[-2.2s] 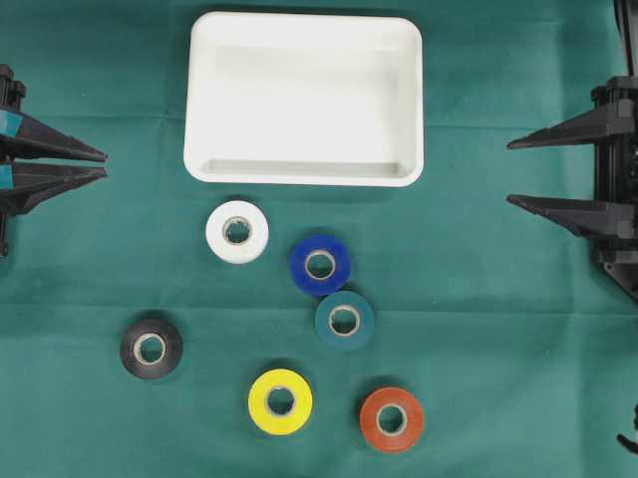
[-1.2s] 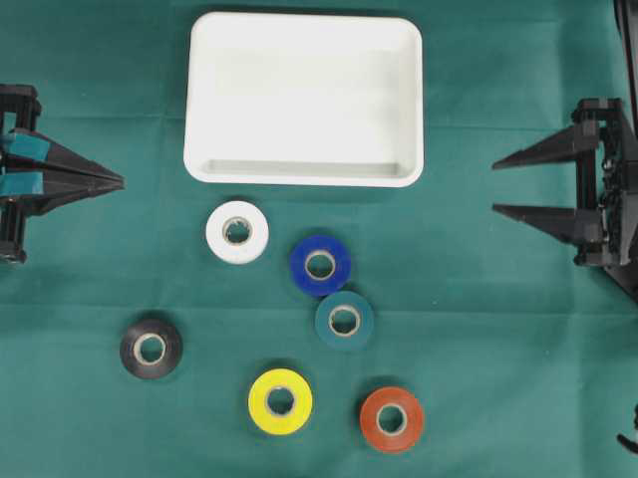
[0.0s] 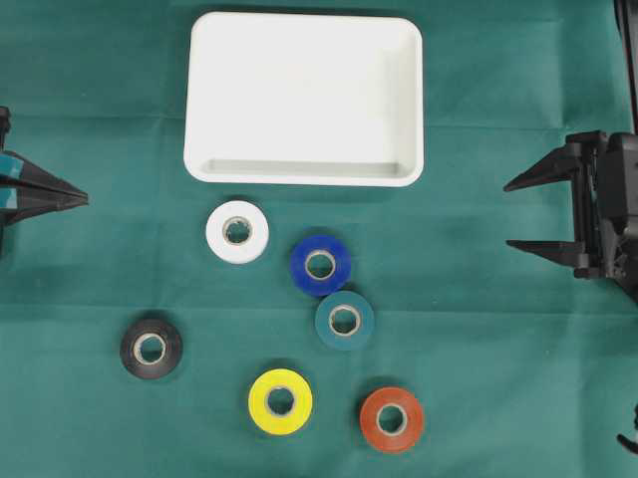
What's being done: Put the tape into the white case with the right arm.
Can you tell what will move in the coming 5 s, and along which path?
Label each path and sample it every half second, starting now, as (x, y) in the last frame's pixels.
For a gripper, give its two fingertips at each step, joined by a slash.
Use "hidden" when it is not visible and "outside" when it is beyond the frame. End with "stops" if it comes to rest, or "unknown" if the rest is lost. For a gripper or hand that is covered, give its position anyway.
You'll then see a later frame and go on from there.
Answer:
white tape roll: (237, 232) (237, 232) (237, 232) (237, 232) (237, 232) (237, 233) (235, 235) (234, 238) (232, 211) (230, 164) (239, 113)
right gripper: (503, 189)/(505, 242) (440, 193)/(444, 247) (354, 202)/(360, 258) (276, 212)/(283, 269) (236, 222)/(243, 275) (232, 228)/(240, 278) (233, 231)/(239, 275) (233, 235)/(239, 273) (233, 209)/(236, 244) (232, 161)/(233, 196) (241, 105)/(238, 139)

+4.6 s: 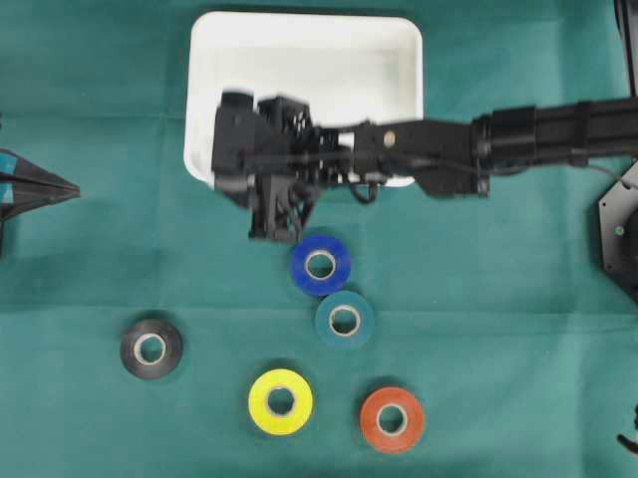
white tape roll: (229, 153) (242, 102) (248, 74) stops
right gripper: (231, 150)/(232, 185) (243, 92)/(239, 126) (247, 57)/(240, 97) (273, 63)/(264, 115) (351, 83)/(342, 136) (431, 107)/(421, 159) (452, 158)/(449, 211) (443, 195)/(447, 249) (403, 202)/(407, 256) (323, 208)/(328, 263) (311, 212)/(317, 264)

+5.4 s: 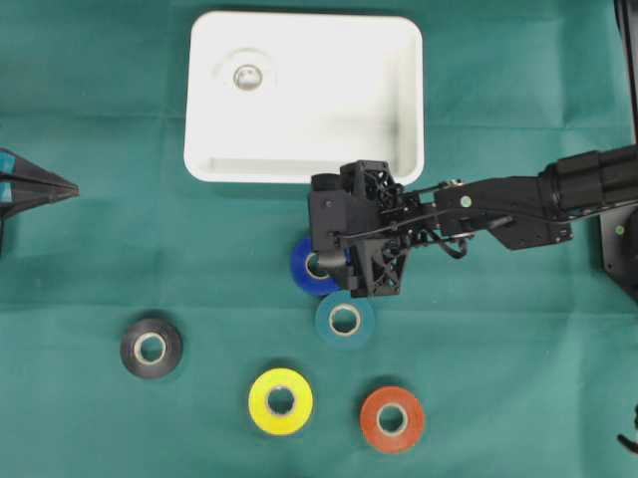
blue tape roll: (320, 265) (320, 261) (321, 257) (320, 240) (318, 203) (319, 145) (289, 124) (255, 118) (249, 124) (247, 129) (247, 129)
right gripper: (313, 213)/(318, 264) (315, 217)/(319, 261) (317, 221)/(320, 258) (319, 208)/(321, 241) (321, 169)/(321, 202) (323, 104)/(318, 135) (293, 81)/(287, 112) (259, 75)/(253, 106) (254, 79)/(248, 113) (260, 81)/(253, 133) (339, 96)/(329, 149)

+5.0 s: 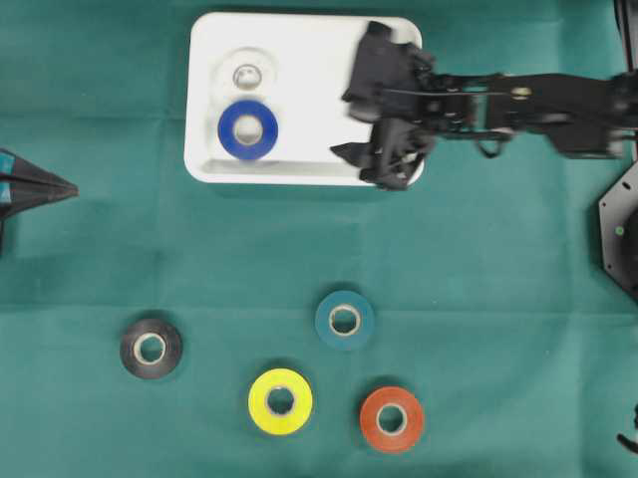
right gripper: (342, 97)/(331, 149) (423, 117)/(414, 172) (461, 130)/(451, 183) (468, 165)/(465, 219) (449, 219)/(457, 272) (400, 239)/(410, 292) (350, 259)/(362, 312) (325, 269)/(336, 322) (328, 272)/(339, 322) (334, 279)/(343, 318) (338, 281)/(344, 314)

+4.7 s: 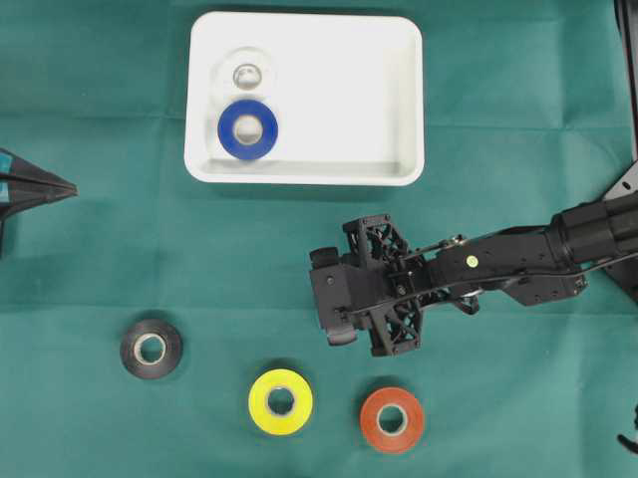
teal tape roll: (347, 315) (345, 313) (335, 302) (308, 284) (299, 206) (311, 100) (316, 62) (312, 66) stops
right gripper: (337, 283)/(344, 316) (339, 280)/(345, 313) (332, 268)/(337, 301) (306, 250)/(310, 283) (299, 167)/(300, 200) (315, 59)/(311, 90) (324, 19)/(316, 55) (322, 17)/(313, 63) (357, 30)/(346, 82) (434, 62)/(420, 113) (505, 87)/(488, 137)

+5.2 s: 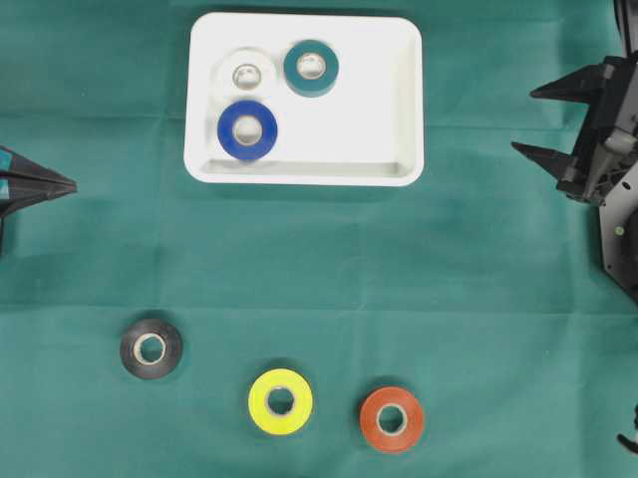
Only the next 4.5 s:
right gripper: (530, 94)/(511, 143) (520, 126)/(509, 178) (502, 196)/(506, 250) (478, 217)/(487, 271) (378, 235)/(388, 290) (277, 253)/(289, 309) (181, 272)/(194, 328) (144, 286)/(155, 343) (141, 293)/(149, 348) (141, 306)/(147, 349)

